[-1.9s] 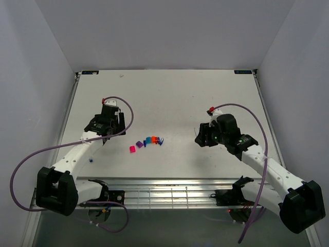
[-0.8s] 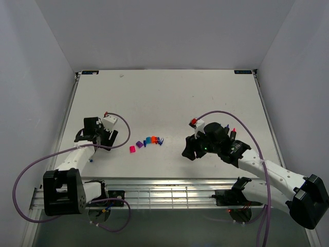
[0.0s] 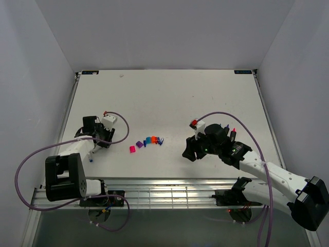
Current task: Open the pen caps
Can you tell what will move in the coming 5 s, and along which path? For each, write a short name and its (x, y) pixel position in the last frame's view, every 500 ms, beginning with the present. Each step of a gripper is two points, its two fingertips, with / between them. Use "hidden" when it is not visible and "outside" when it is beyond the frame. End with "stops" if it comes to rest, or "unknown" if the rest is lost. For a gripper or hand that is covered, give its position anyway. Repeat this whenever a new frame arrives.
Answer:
white pen with black tip: (98, 147) (101, 149) (108, 135) (140, 126) (166, 134) (166, 135) (168, 136) (168, 138) (168, 139) (169, 143) (169, 144)
black pen cap: hidden hidden (114, 119) (143, 117) (168, 123) (165, 124) (167, 125) (167, 126) (167, 127) (168, 131) (168, 133)
robot's left gripper: (105, 140)/(111, 143) (104, 142)/(107, 143) (108, 132)/(110, 133) (144, 117)/(145, 118) (170, 126)/(171, 126) (165, 125)/(165, 125) (168, 128)/(169, 127) (168, 129)/(171, 129) stops
robot's right gripper: (182, 155)/(188, 150) (183, 153)/(189, 149) (184, 153)/(190, 148) (179, 152)/(188, 146) (171, 150)/(177, 146) (168, 144)/(173, 142) (165, 140)/(167, 139) (166, 139)/(166, 139) (165, 140)/(165, 140) (167, 145)/(167, 145) (167, 146)/(167, 146)

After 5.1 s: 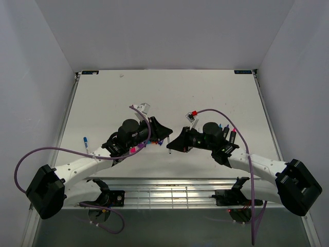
white pen with black tip: (169, 144) (169, 145) (166, 142) (164, 136) (169, 145) (179, 143) (188, 140) (191, 138) (194, 136) stops
black pen cap: (168, 133) (168, 133) (164, 132) (160, 126) (135, 119) (128, 138) (126, 153) (127, 151) stops
robot's left gripper: (168, 130)/(172, 130) (169, 131)/(170, 131) (166, 128)/(166, 128) (160, 121)/(161, 120) (132, 111)/(133, 111) (127, 146)/(128, 145) (125, 150)/(126, 149) (127, 149)/(131, 145) (123, 148)/(134, 139) (113, 130)/(126, 122) (94, 136)/(110, 135)
robot's right gripper: (167, 146)/(167, 146) (166, 146)/(167, 146) (164, 143)/(164, 143) (165, 134)/(165, 134) (168, 152)/(169, 152) (180, 143)/(180, 143) (188, 143)/(188, 143) (191, 139)/(191, 139) (192, 137)/(195, 136) (185, 131)/(190, 130) (176, 151)/(180, 148)

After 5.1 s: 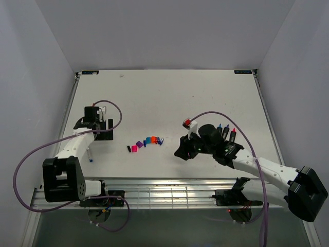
white marker with blue end: (88, 151) (88, 151) (89, 150) (93, 148) (109, 140) (137, 134) (149, 140) (155, 146) (156, 147) (158, 144) (164, 141)
blue marker cap: hidden hidden hidden hidden (108, 127) (139, 119) (150, 125) (154, 131) (154, 132) (152, 128) (150, 122)
robot's left gripper: (93, 138)/(109, 138) (82, 143)/(98, 142) (85, 143)/(97, 142) (91, 138)/(92, 138) (102, 124)/(104, 123) (140, 119)/(141, 119) (154, 126)/(155, 126) (154, 128)/(157, 128) (155, 129)/(158, 130) (153, 125)/(154, 125) (147, 117)/(148, 117)
robot's right gripper: (174, 154)/(178, 151) (171, 162)/(175, 157) (172, 161)/(175, 156) (173, 159)/(177, 154) (175, 158)/(186, 150) (156, 145)/(165, 139) (145, 143)/(152, 138) (148, 143)/(149, 142) (148, 146)/(149, 145) (151, 138)/(153, 137) (162, 139)/(163, 138)

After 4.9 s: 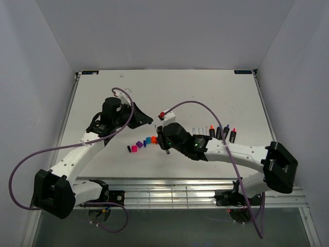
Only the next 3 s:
white marker with blue end: (162, 140) (178, 145) (184, 141) (188, 137) (190, 133) stops
blue marker cap: (150, 122) hidden hidden (125, 149) (130, 153) stops
robot's left gripper: (150, 120)/(151, 119) (129, 122)/(130, 122) (121, 144)/(123, 142) (123, 149)/(127, 147) (120, 151)/(133, 143) (118, 146)/(131, 138) (118, 136)/(132, 128)
robot's right gripper: (159, 138)/(160, 138) (172, 146)/(174, 146) (179, 140)/(180, 140) (183, 137)/(184, 137) (186, 132)/(188, 132) (187, 131)/(191, 130) (186, 125)/(196, 123)

